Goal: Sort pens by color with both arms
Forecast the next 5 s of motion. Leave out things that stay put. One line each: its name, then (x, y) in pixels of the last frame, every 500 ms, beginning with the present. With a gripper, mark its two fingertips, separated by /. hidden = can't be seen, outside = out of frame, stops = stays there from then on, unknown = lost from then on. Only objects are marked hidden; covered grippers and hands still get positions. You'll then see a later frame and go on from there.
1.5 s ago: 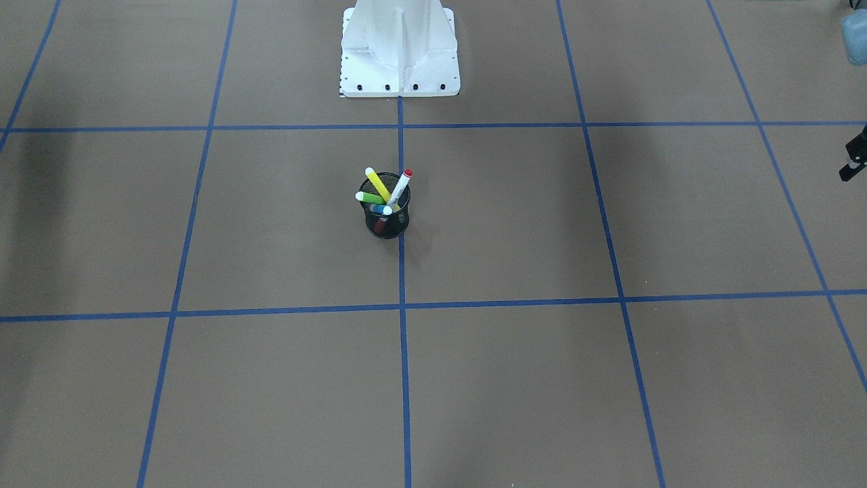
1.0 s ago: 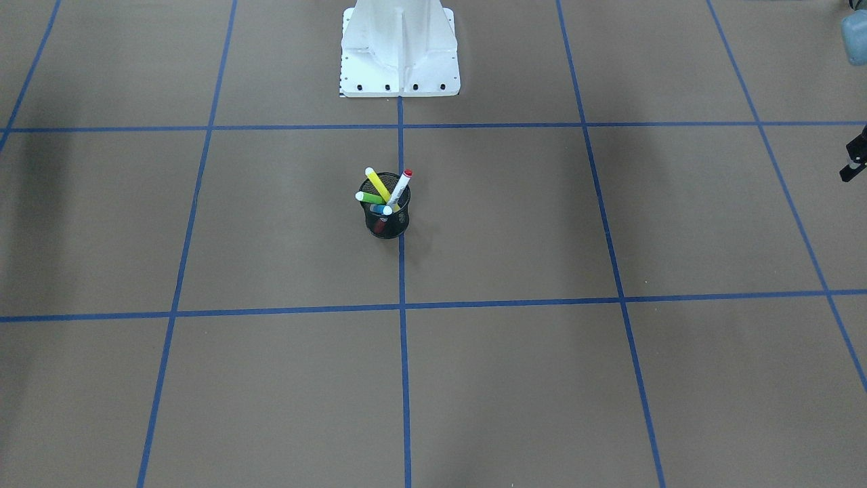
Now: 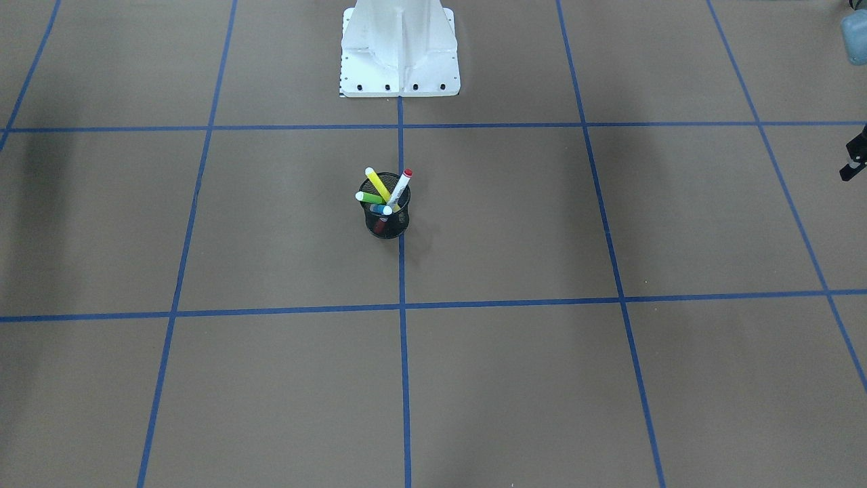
robot's right gripper: outside outside (52, 219)/outside (220, 237)/(167, 239) (324, 215)/(269, 211) (383, 194)/(327, 191) (414, 183)/(367, 187) (421, 185)/(366, 190) (428, 198)/(373, 206) (420, 197)/(374, 206) (400, 204)/(372, 210)

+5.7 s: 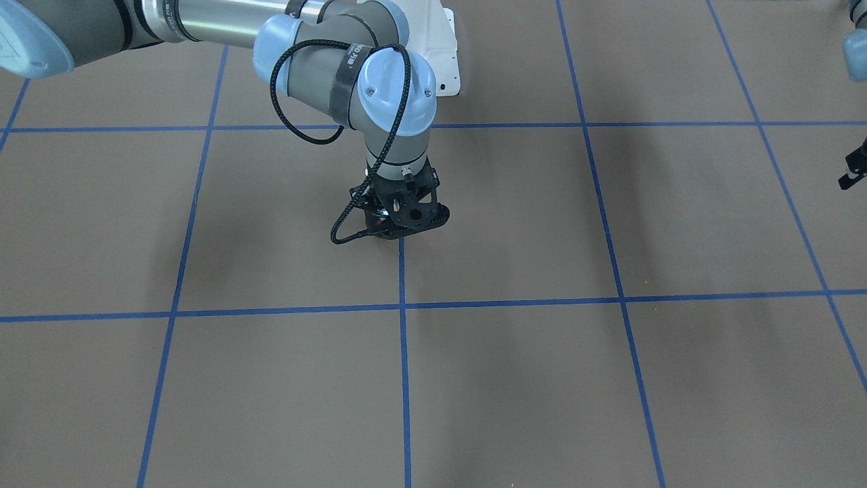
blue pen: hidden hidden hidden hidden hidden hidden hidden (336, 323) (305, 372) (296, 377) (293, 370)
robot's right gripper: (399, 209)/(388, 212) (414, 213)/(379, 222) (405, 213)/(371, 221) (391, 215)/(378, 217) (389, 204)/(379, 205) (397, 190)/(386, 193) (390, 239)/(377, 242) (322, 317)/(309, 320) (297, 349)/(284, 351) (286, 374)/(273, 375) (303, 344)/(291, 345)

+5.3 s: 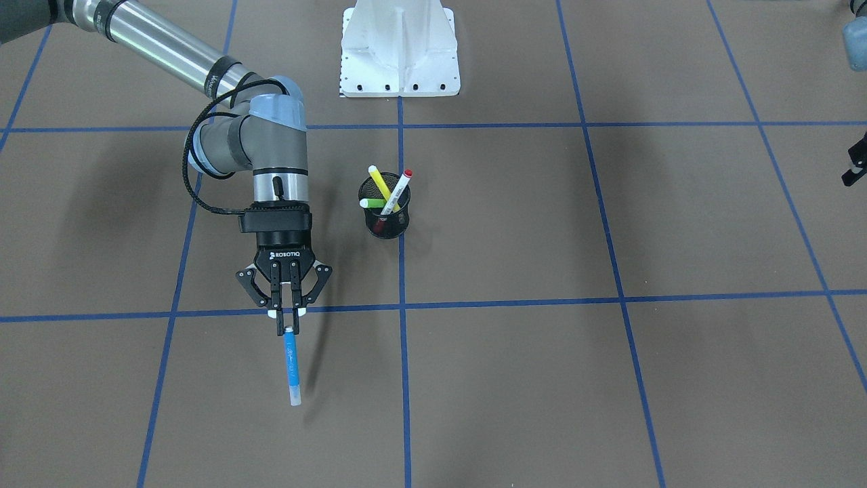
blue pen: (291, 366) (299, 368) (302, 373) (306, 374) stops
robot's left gripper: outside/(847, 183) outside/(847, 183) outside/(848, 182) outside/(847, 182) outside/(847, 182) outside/(847, 182) outside/(844, 182) (857, 186)/(811, 178) (714, 193)/(673, 190) (537, 183)/(492, 177) (469, 169)/(424, 163)
robot's right gripper: (294, 336)/(283, 337) (300, 337)/(289, 338) (306, 346)/(294, 347) (307, 348)/(289, 349) (333, 335)/(274, 340) (374, 288)/(316, 304) (386, 239)/(335, 262) (300, 245)/(251, 267) (180, 261)/(132, 278) (82, 285)/(35, 302) (35, 290)/outside

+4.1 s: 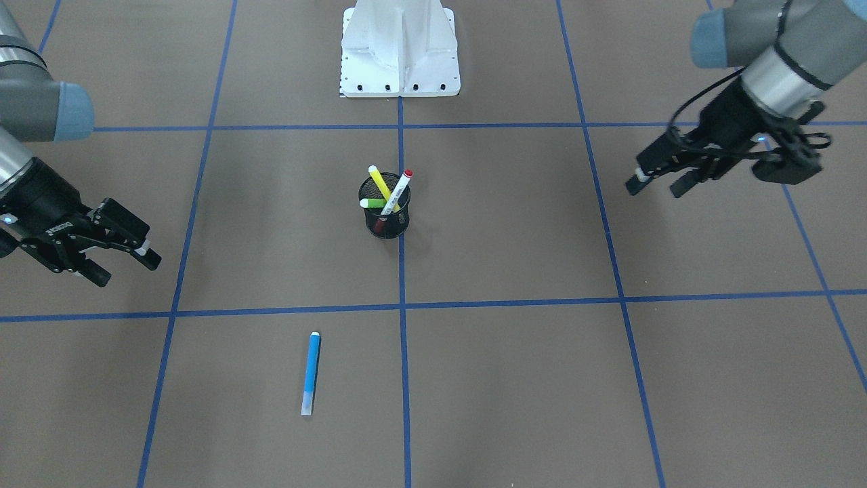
white marker with red cap: (393, 202) (393, 202) (393, 202) (393, 202) (393, 202) (393, 202) (393, 202) (394, 202) (402, 206) (414, 213) (420, 230)
robot's left gripper: (672, 195)/(631, 191) (517, 178)/(473, 173) (457, 166)/(412, 160) (436, 176)/(391, 174) (431, 180)/(389, 178) (425, 179)/(389, 177) (417, 182)/(393, 181) (413, 184)/(394, 183) (403, 176)/(395, 175) (410, 166)/(402, 165) (444, 205)/(435, 203)
robot's right gripper: (158, 267)/(111, 282) (67, 288)/(20, 305) (33, 290)/outside (29, 287)/outside (27, 287)/outside (23, 290)/outside stops

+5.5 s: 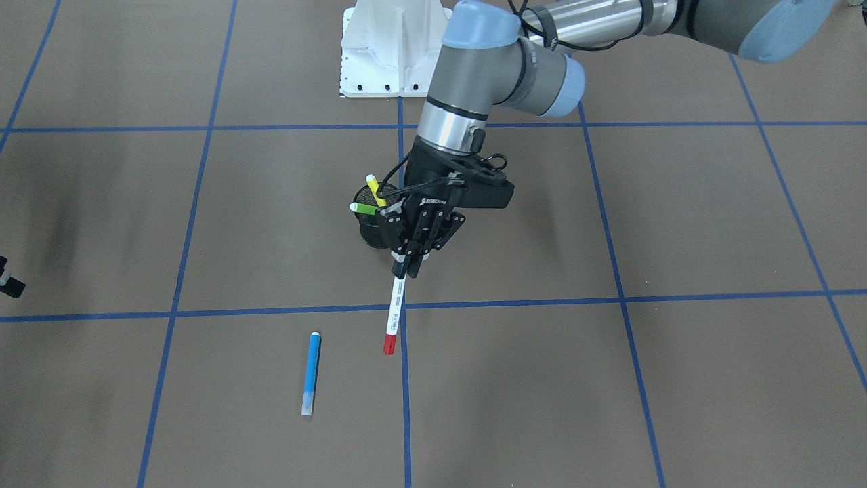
white marker with red cap: (396, 306) (357, 362) (358, 367) (363, 367) stops
robot's left gripper: (407, 277)/(398, 278) (360, 331)/(350, 333) (368, 344)/(359, 346) (367, 336)/(358, 339) (370, 335)/(355, 338) (369, 323)/(326, 329) (461, 301)/(423, 303) (619, 288)/(584, 289) (715, 276)/(683, 275) (724, 272)/(691, 272) (722, 272)/(689, 272)
robot's right gripper: (20, 293)/outside (17, 297)/outside (33, 297)/outside (44, 295)/outside (43, 297)/outside (50, 300)/(4, 313) (137, 302)/(100, 307) (289, 261)/(253, 261) (367, 224)/(325, 228) (366, 204)/(328, 215) (362, 203)/(336, 213)

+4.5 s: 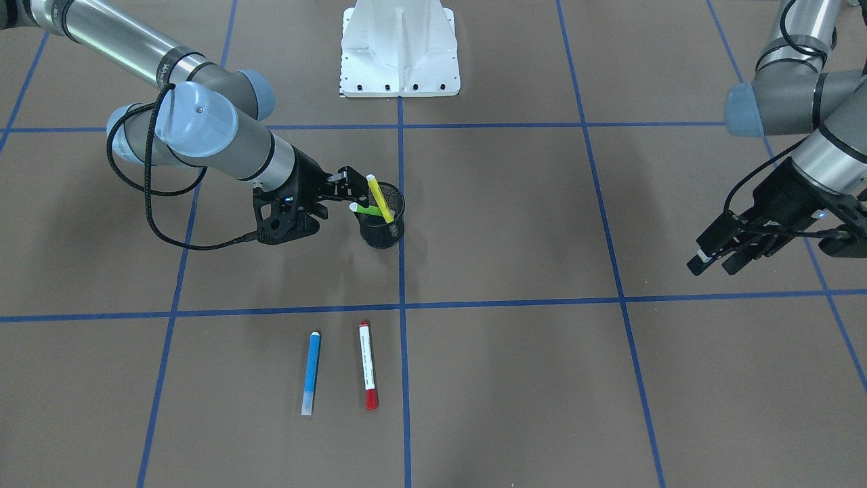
robot's right gripper: (366, 204)/(328, 215) (362, 203)/(336, 213) (369, 203)/(343, 214) (371, 201)/(345, 213) (367, 201)/(344, 211) (367, 202)/(350, 209) (369, 204)/(352, 211) (369, 206)/(353, 213) (369, 207)/(353, 214) (364, 210)/(356, 213) (357, 203)/(348, 207)

